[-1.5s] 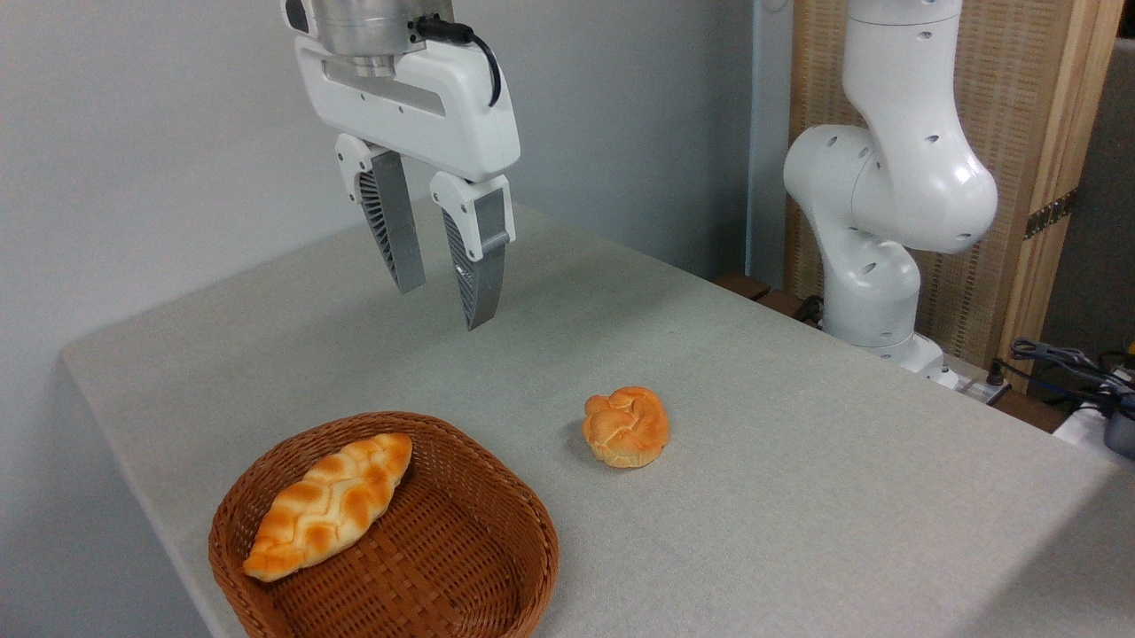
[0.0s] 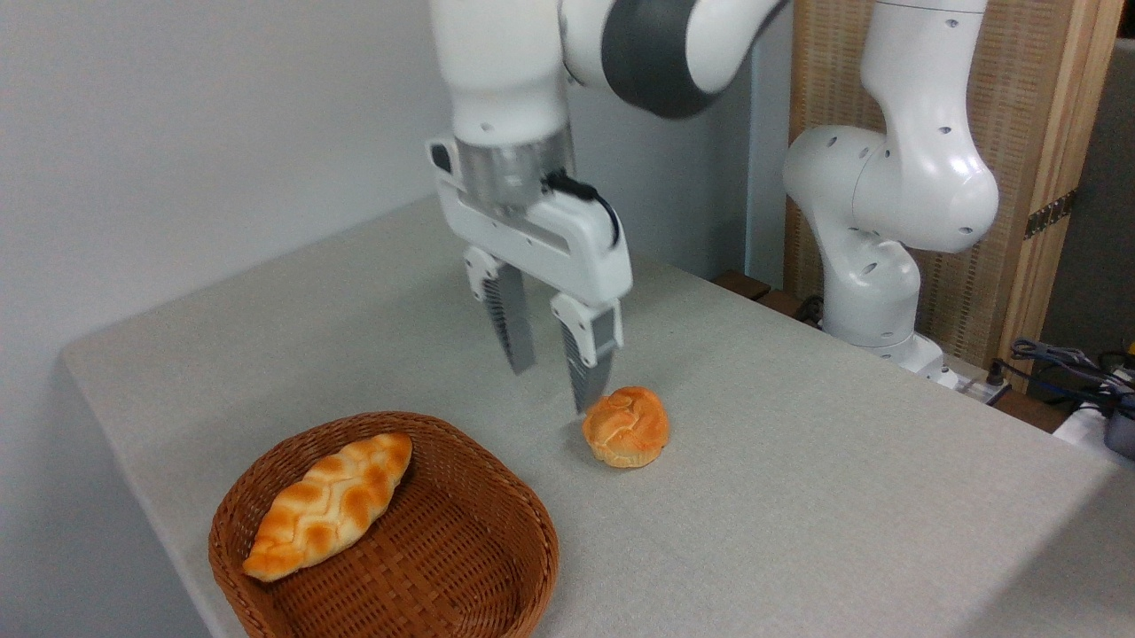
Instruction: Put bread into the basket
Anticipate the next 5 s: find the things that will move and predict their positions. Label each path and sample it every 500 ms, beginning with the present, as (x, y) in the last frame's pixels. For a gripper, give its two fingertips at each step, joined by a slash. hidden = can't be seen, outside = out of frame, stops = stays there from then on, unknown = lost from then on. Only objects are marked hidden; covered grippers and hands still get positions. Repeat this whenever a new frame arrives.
round knotted bread roll: (626, 427) (626, 427) (626, 427) (633, 430) (639, 433) (636, 428) (625, 417) (566, 425) (469, 488) (430, 551) (404, 550)
robot gripper: (523, 369)/(587, 409) (548, 376)/(608, 414) (573, 383)/(630, 418) (588, 398)/(641, 431) (602, 414)/(653, 443) (605, 416)/(648, 439) (599, 408)/(631, 423) (543, 417)/(568, 426) (439, 455)/(470, 472) (398, 470)/(440, 500) (381, 436)/(441, 475)

